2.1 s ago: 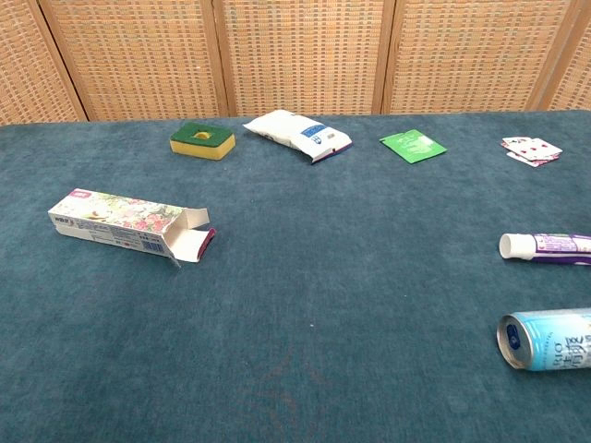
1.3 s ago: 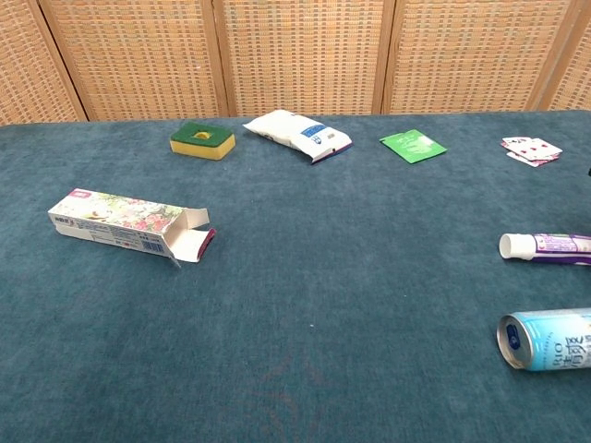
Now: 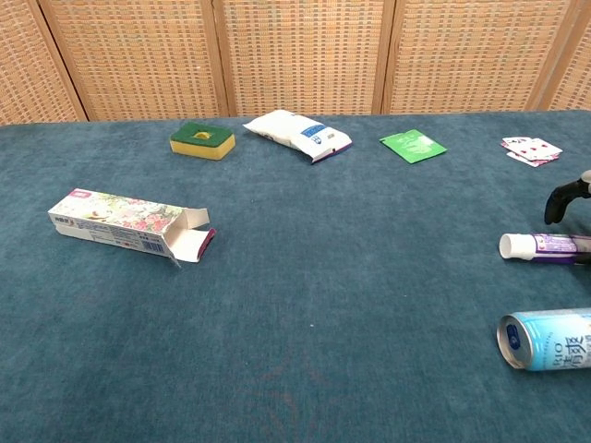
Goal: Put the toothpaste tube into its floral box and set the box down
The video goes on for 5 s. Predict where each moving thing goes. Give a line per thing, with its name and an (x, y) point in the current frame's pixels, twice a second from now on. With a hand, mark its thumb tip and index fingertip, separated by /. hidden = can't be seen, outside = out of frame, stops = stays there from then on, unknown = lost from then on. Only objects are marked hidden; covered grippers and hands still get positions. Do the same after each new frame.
floral toothpaste box: (127, 224) (127, 224) (127, 224) (127, 224) (127, 224) (127, 224) (119, 229) (140, 192) (219, 158) (328, 139) (391, 144)
purple toothpaste tube with white cap: (557, 248) (556, 244) (556, 226) (562, 207) (570, 196) (573, 189) (573, 186) (575, 175) (572, 154) (567, 129) (565, 132)
left robot hand: outside outside outside outside (95, 240)/(163, 166) (115, 246)/(175, 193) (116, 246)/(153, 206) (138, 210)/(172, 173) (215, 177)/(253, 138) (323, 158)/(365, 118) (388, 164)/(428, 121)
right robot hand: (573, 259)/(549, 221) (570, 256)/(555, 232) (567, 238)/(559, 215) (580, 220)/(573, 195) (589, 209)/(589, 183) outside outside outside outside (589, 135)/(589, 104) (589, 144)/(585, 114)

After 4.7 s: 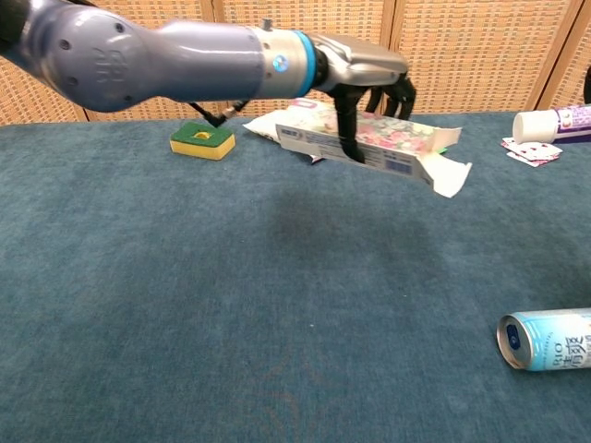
floral toothpaste box: (367, 141) (407, 146) (422, 149) (438, 154) (459, 161) (489, 162) (511, 148) (518, 131) (517, 116) (428, 61) (340, 77)
purple toothpaste tube with white cap: (566, 125) (564, 138) (564, 143) (565, 148) (567, 148) hidden hidden hidden hidden hidden hidden
left robot hand: (361, 160)/(404, 119) (406, 166)/(444, 122) (422, 170)/(457, 124) (440, 174)/(471, 126) (464, 180)/(488, 129) (501, 178)/(511, 125) (537, 157)/(530, 109) (548, 135)/(529, 94) (544, 119)/(521, 80) (447, 48)/(423, 17) (346, 90)/(342, 38)
right robot hand: (589, 136)/(588, 105) (589, 150)/(583, 119) (589, 154)/(581, 123) (589, 158)/(575, 128) (589, 158)/(570, 130) (589, 139)/(581, 114) (589, 93)/(576, 71) outside outside outside outside

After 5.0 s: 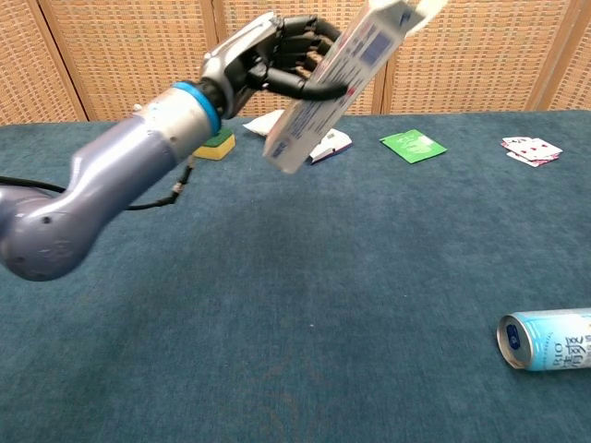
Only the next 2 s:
floral toothpaste box: (340, 77) (269, 172) (253, 205) (251, 219) (251, 219)
left robot hand: (346, 90)/(342, 38) (271, 183)/(283, 139) (258, 207)/(280, 155) (245, 200)/(274, 134) (185, 150)/(215, 72)

